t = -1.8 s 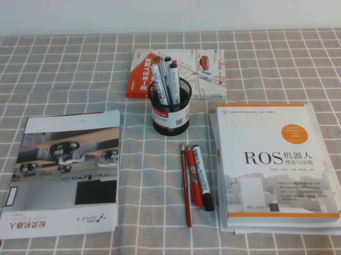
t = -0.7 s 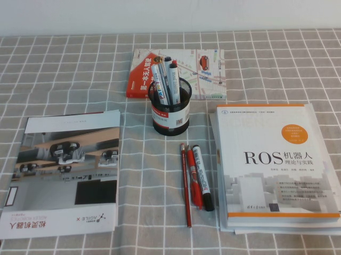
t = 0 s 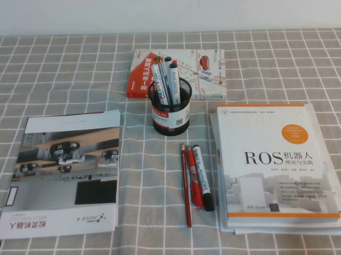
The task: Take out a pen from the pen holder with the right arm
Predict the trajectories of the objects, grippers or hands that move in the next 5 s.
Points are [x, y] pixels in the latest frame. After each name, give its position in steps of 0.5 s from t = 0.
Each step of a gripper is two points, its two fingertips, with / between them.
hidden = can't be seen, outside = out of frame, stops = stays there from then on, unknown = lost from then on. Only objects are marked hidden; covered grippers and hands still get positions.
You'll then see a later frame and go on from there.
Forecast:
black robot gripper: outside outside outside outside [163, 91]/[181, 80] [163, 88]/[181, 78] [162, 85]/[181, 77] [162, 86]/[181, 79] [163, 86]/[181, 79] [162, 83]/[178, 76] [164, 82]/[177, 77]

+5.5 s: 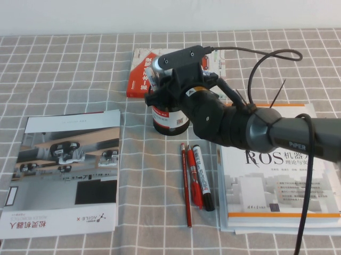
white marker with black cap: [174, 95] [174, 94] [174, 94] [174, 93] [172, 76] [160, 81] [158, 138] [168, 179] [174, 178] [167, 179] [164, 181]
black robot gripper: [167, 81]/[175, 78] [166, 81]/[175, 77] [166, 80]/[175, 76] [166, 79]/[175, 76] [165, 63]/[173, 59] [148, 60]/[158, 56] [141, 107]/[151, 103] [155, 151]/[164, 148] [164, 152]/[173, 149] [163, 150]/[177, 148] [186, 138]/[198, 131]

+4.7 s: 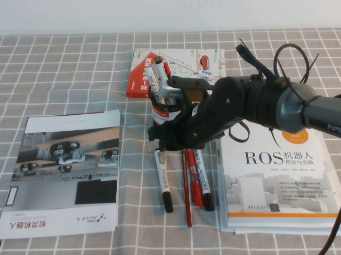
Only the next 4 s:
black robot gripper: [161, 150]/[178, 147] [202, 129]/[211, 120] outside outside outside outside outside outside outside

